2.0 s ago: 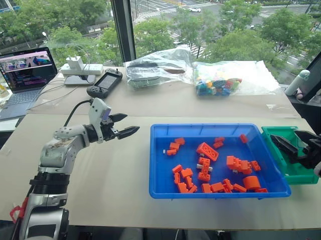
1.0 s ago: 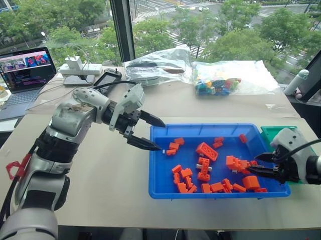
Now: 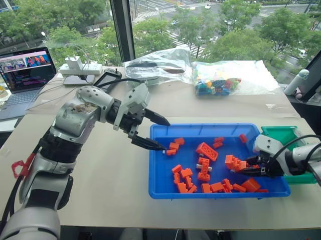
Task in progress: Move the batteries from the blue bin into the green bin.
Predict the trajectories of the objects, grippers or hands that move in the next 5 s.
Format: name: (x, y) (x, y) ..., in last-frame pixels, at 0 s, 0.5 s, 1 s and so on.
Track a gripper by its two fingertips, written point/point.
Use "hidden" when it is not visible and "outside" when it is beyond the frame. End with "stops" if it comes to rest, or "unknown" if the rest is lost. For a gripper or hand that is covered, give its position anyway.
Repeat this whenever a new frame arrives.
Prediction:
grey battery: (235, 166) (234, 165) (235, 165) (236, 165) (234, 164) (236, 159) (255, 150) (292, 147) (289, 155) hidden hidden
orange stepped block assembly: (236, 164) (240, 137) (236, 137) (235, 137) (234, 136) (234, 136) (234, 136) (233, 136) (233, 136) (233, 136) hidden
left gripper: (170, 125)/(167, 149) (171, 124)/(168, 148) (173, 123)/(170, 147) (177, 122)/(172, 146) (176, 122)/(171, 146) (174, 121)/(170, 145) (175, 121)/(171, 145) (179, 120)/(173, 144) (178, 118)/(173, 142) (169, 121)/(166, 144) (163, 124)/(161, 146)
right gripper: (242, 161)/(237, 172) (247, 135)/(242, 146) (248, 136)/(241, 149) (238, 155)/(233, 174) (238, 153)/(233, 171) (238, 151)/(233, 166) (258, 143)/(252, 157) (298, 141)/(289, 154) (263, 117)/(252, 137) (222, 131)/(212, 147) (213, 139)/(204, 152)

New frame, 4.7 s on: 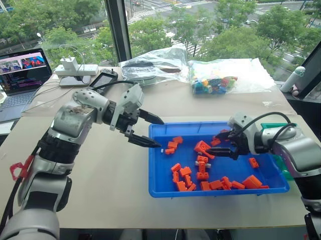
grey battery: hidden hidden (201, 149) (201, 149) (201, 149) (201, 149) (202, 149) (207, 146) (237, 133) (296, 151) (294, 162)
long orange brick: (205, 149) (206, 148) (209, 147) (224, 147) (240, 146) (241, 147) hidden hidden (241, 148) stops
left gripper: (164, 124)/(161, 146) (162, 124)/(160, 146) (161, 124)/(160, 146) (162, 124)/(160, 146) (162, 125)/(160, 147) (161, 124)/(159, 146) (162, 123)/(160, 145) (163, 123)/(162, 145) (170, 122)/(168, 145) (178, 121)/(174, 143) (177, 120)/(173, 143)
right gripper: (215, 136)/(205, 151) (212, 141)/(204, 152) (210, 142)/(203, 152) (214, 135)/(205, 148) (217, 127)/(208, 145) (206, 136)/(196, 150) (207, 141)/(199, 151) (209, 142)/(205, 148) (239, 130)/(235, 136) (298, 139)/(296, 149) (251, 133)/(242, 152)

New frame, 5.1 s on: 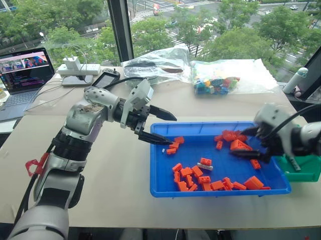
grey battery: (205, 166) (205, 166) (204, 166) (205, 166) (205, 166) (204, 165) (203, 165) (213, 152) (251, 135) (283, 149) (287, 157)
small orange brick: (206, 161) (206, 161) (206, 160) (218, 150) (245, 136) (246, 138) (247, 141) hidden hidden (248, 142) (248, 143)
left gripper: (177, 120)/(173, 143) (175, 119)/(171, 142) (174, 119)/(171, 142) (173, 118)/(171, 141) (174, 118)/(172, 140) (174, 118)/(171, 140) (174, 118)/(171, 140) (174, 118)/(172, 140) (175, 118)/(173, 140) (175, 116)/(173, 139) (164, 94)/(170, 116)
right gripper: (240, 132)/(229, 152) (223, 144)/(214, 158) (212, 153)/(206, 161) (222, 147)/(218, 153) (247, 135)/(242, 141) (231, 144)/(224, 152) (215, 153)/(207, 163) (217, 148)/(211, 155) (254, 134)/(251, 140) (287, 136)/(287, 146) (292, 107)/(270, 123)

